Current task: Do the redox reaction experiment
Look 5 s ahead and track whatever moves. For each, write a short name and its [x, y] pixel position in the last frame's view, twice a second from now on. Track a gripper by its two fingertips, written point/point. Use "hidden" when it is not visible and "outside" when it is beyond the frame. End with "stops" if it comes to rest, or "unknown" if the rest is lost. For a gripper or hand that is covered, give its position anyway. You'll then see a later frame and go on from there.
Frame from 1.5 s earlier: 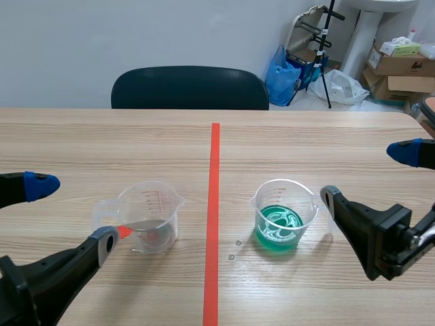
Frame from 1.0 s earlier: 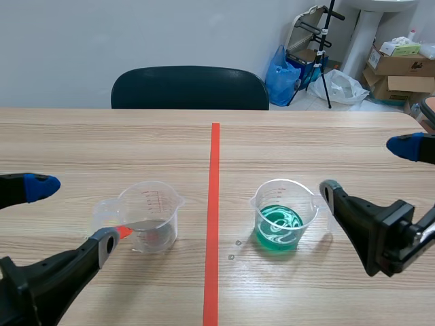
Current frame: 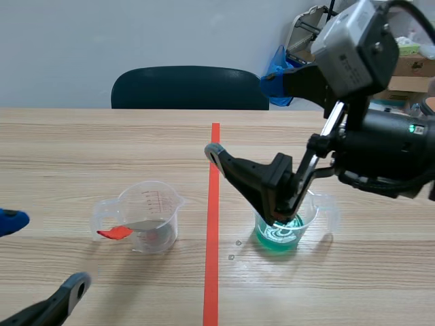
metal strip with red tab: [142, 232] [142, 232] [142, 232] [142, 232] [142, 232] [141, 228] [135, 213] [144, 188] [145, 158] [128, 138] [127, 122]
robot's left gripper: [8, 222]/[66, 269] outside outside stops
robot's right gripper: [214, 145]/[260, 86] [166, 218]/[197, 138] [123, 265]/[152, 177] [102, 262]/[137, 177] [113, 248]/[137, 187] [123, 220]/[126, 211] [123, 186]/[124, 184] [141, 150]/[142, 149] [137, 109]/[138, 107] [116, 80]/[117, 78] [111, 54]/[112, 52]

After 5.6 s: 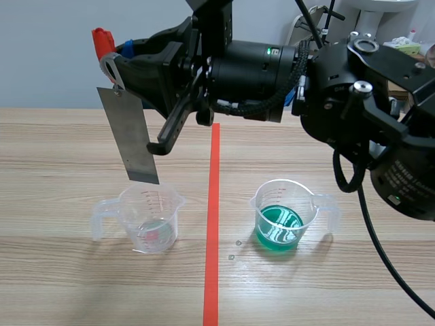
metal strip with red tab: [126, 118] [125, 119] [125, 119] [125, 120] [125, 120] [125, 120] [125, 121] [125, 121] [154, 115] [202, 106] [268, 109]
robot's right gripper: [112, 56]/[113, 55] [112, 56]/[113, 55] [112, 56]/[113, 55] [112, 56]/[113, 55] [112, 56]/[113, 55] [112, 56]/[113, 55] [112, 58]/[113, 57] [111, 57]/[113, 56] [132, 57]/[133, 55] [205, 45]/[206, 44] [286, 45]/[287, 44]

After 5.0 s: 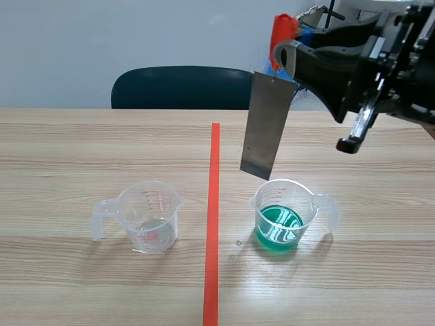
metal strip with red tab: [268, 109] [307, 120] [311, 130] stops
robot's right gripper: [286, 45]/[287, 44] [332, 63]/[333, 62] [336, 70]/[337, 69] stops

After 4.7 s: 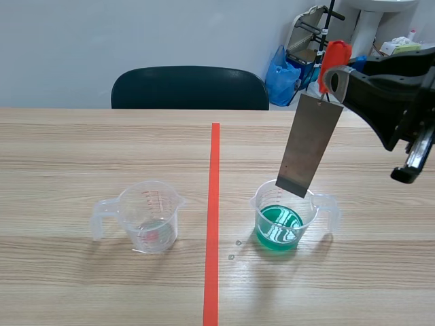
robot's left gripper: outside outside outside outside [129, 174]/[129, 174] [199, 164]/[199, 164] [248, 151]/[248, 151] [247, 151]/[247, 151] [233, 155]/[233, 155] [70, 160]/[70, 160] outside

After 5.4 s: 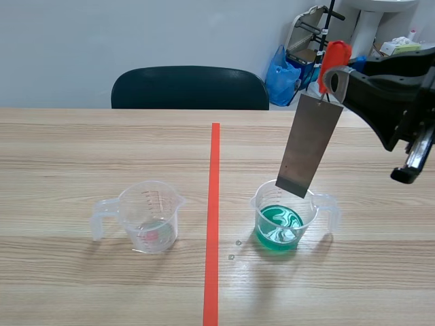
metal strip with red tab: [312, 129] [312, 129] [312, 129] [312, 129] [312, 129] [312, 129] [312, 129] [312, 129] [312, 129] [311, 135] [304, 153]
robot's right gripper: [336, 70]/[337, 69] [335, 70]/[336, 69] [335, 70]/[336, 69] [335, 70]/[336, 69] [335, 70]/[336, 69] [335, 70]/[336, 69] [335, 70]/[336, 69] [335, 70]/[336, 69] [335, 70]/[336, 69] [334, 74]/[335, 72] [325, 108]/[326, 107]

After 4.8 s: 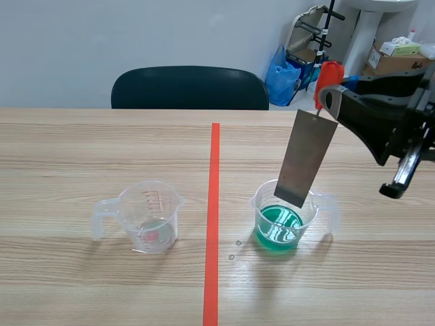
metal strip with red tab: [309, 144] [298, 167] [292, 190] [290, 192] stops
robot's right gripper: [330, 90]/[331, 88] [318, 118]/[319, 117] [304, 155]/[305, 154] [302, 152]/[303, 151] [303, 156]/[304, 155] stops

